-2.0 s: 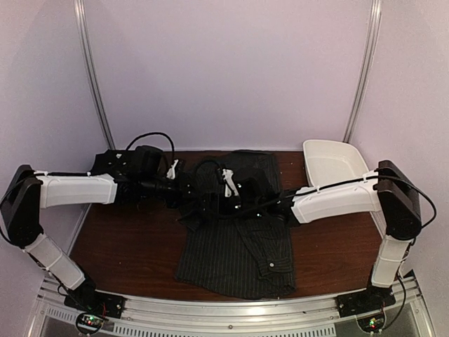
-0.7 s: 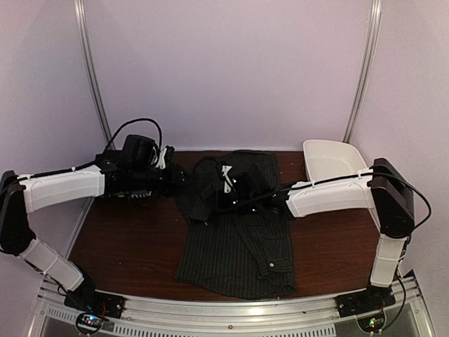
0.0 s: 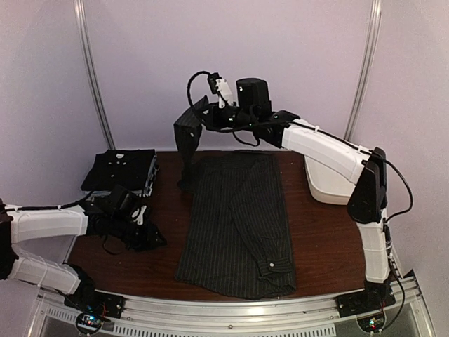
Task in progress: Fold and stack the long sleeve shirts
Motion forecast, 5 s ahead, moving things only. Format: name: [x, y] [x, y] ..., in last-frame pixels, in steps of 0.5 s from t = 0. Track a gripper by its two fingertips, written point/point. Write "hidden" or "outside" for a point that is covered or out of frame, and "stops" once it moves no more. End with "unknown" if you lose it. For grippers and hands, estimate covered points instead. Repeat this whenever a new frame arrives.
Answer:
dark pinstriped long sleeve shirt: [235, 218] [236, 218] [236, 218] [238, 218] [243, 216] [252, 216] [255, 216] [256, 216] [256, 218] [254, 224] [253, 228]
robot's left gripper: [157, 246]/[166, 243] [164, 267]/[173, 265] [172, 273]/[177, 272] [182, 263]/[182, 263] [203, 250]/[203, 250] [228, 257]/[228, 257] [234, 266]/[235, 267] [236, 272]/[236, 272] [241, 267]/[244, 268] [230, 228]/[234, 228] [218, 202]/[222, 200]
robot's right gripper: [199, 112]/[199, 112] [204, 112]/[205, 112] [208, 110]/[209, 110] [223, 96]/[223, 96] [256, 84]/[257, 84] [291, 90]/[292, 90] [305, 87]/[305, 87] [305, 87]/[305, 87] [301, 106]/[301, 106] [282, 144]/[282, 144] [257, 195]/[258, 194]

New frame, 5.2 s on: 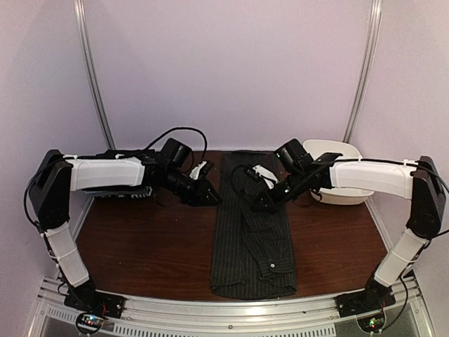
robot's left gripper: [217, 204]/[221, 202] [210, 210]/[214, 209] [206, 224]/[212, 222] [216, 238]/[222, 237] [221, 219]/[228, 218] [224, 218]/[231, 217] [228, 216]/[233, 215] [229, 214]/[233, 214] [228, 215]/[232, 215] [221, 239]/[227, 240] [218, 260]/[225, 261]
robot's right gripper: [252, 209]/[252, 209] [245, 245]/[245, 245] [229, 253]/[237, 245] [249, 236]/[261, 231] [262, 211]/[273, 215] [263, 219]/[273, 224] [258, 222]/[267, 227] [248, 215]/[256, 221] [260, 223]/[270, 227] stops

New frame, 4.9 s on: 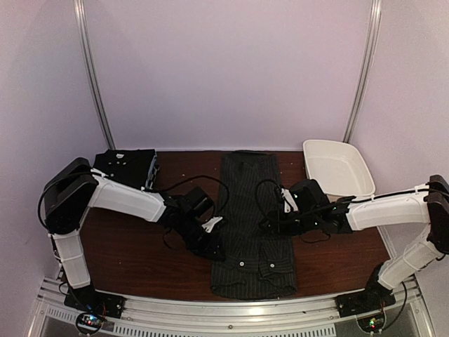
dark pinstriped long sleeve shirt: [253, 228] [253, 228] [253, 228] [253, 228] [253, 228] [253, 228] [252, 230] [231, 244] [229, 244] [229, 243] [227, 238]
robot's left gripper: [218, 260]/[225, 260] [223, 263]/[223, 263] [218, 263]/[220, 263] [206, 240]/[213, 240] [210, 222]/[218, 220] [213, 225]/[220, 224] [217, 233]/[217, 233] [190, 248]/[191, 248] [197, 210]/[202, 209] [216, 209]/[219, 208] [219, 187]/[222, 186]
robot's right gripper: [259, 226]/[270, 227] [259, 225]/[270, 226] [266, 220]/[277, 222] [259, 205]/[269, 207] [251, 186]/[257, 187] [254, 187]/[260, 189] [256, 180]/[262, 182] [254, 180]/[260, 182] [254, 182]/[261, 184] [262, 181]/[269, 182] [268, 184]/[275, 185]

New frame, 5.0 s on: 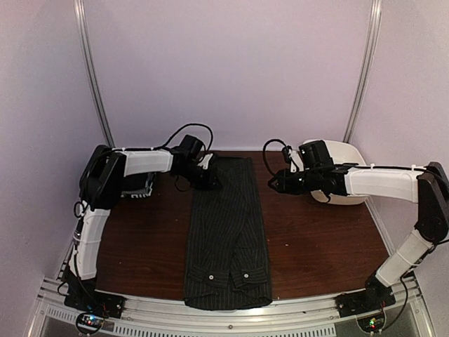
robot's left gripper: [219, 188]/[222, 188] [223, 180]/[226, 180] [221, 173]/[225, 172] [213, 170]/[217, 168] [210, 159]/[214, 157] [201, 200]/[206, 198] [178, 249]/[183, 247] [171, 259]/[177, 257] [173, 274]/[180, 272] [174, 276]/[182, 274] [174, 278]/[182, 275]
robot's right gripper: [268, 184]/[275, 185] [270, 187]/[277, 189] [270, 189]/[278, 190] [271, 190]/[278, 192] [269, 197]/[278, 198] [250, 225]/[258, 225] [223, 230]/[229, 230] [229, 240]/[235, 241] [257, 250]/[265, 251] [263, 265]/[272, 266] [259, 270]/[268, 272]

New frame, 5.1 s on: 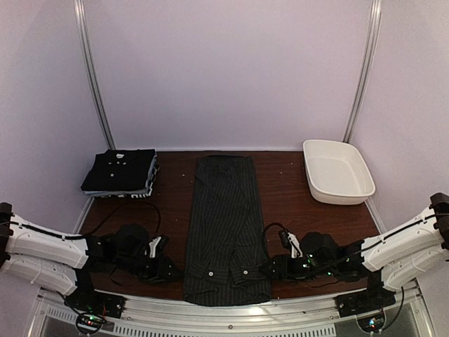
dark pinstriped long sleeve shirt: [227, 234] [227, 234] [227, 234] [227, 229] [227, 213] [227, 202] stops
robot's left gripper: [175, 278]/[183, 275] [187, 275]/[195, 272] [190, 277]/[194, 276] [195, 272]/[196, 272] [198, 242]/[198, 242] [199, 213]/[199, 212] [198, 211]/[199, 210] [191, 205]/[199, 197] [182, 220]/[192, 214] [190, 228]/[198, 224] [199, 211]/[200, 211]
robot's right gripper: [259, 271]/[268, 272] [260, 275]/[270, 277] [258, 276]/[266, 278] [258, 273]/[258, 273] [255, 238]/[255, 238] [253, 207]/[253, 207] [252, 206]/[252, 206] [253, 201]/[265, 206] [257, 205]/[272, 207] [255, 215]/[268, 215] [254, 203]/[256, 204]

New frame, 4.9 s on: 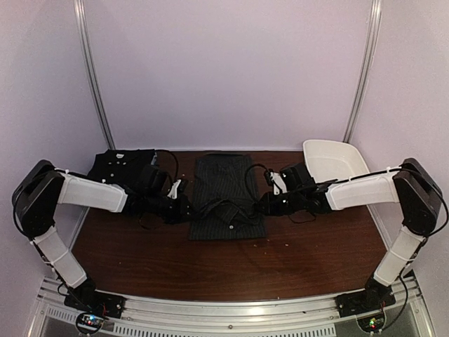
robot's left gripper: [199, 216]/[200, 215] [196, 195]/[197, 194] [190, 192]/[197, 187] [181, 187]/[189, 182] [183, 201]/[191, 196] [185, 202]/[193, 198] stops
robot's right gripper: [255, 208]/[258, 208] [254, 186]/[259, 188] [255, 174]/[267, 177] [240, 193]/[244, 193] [239, 196]/[246, 196] [243, 199]/[254, 198] [234, 190]/[246, 191] [224, 200]/[235, 203] [219, 201]/[230, 204] [215, 191]/[225, 195] [212, 183]/[221, 186]

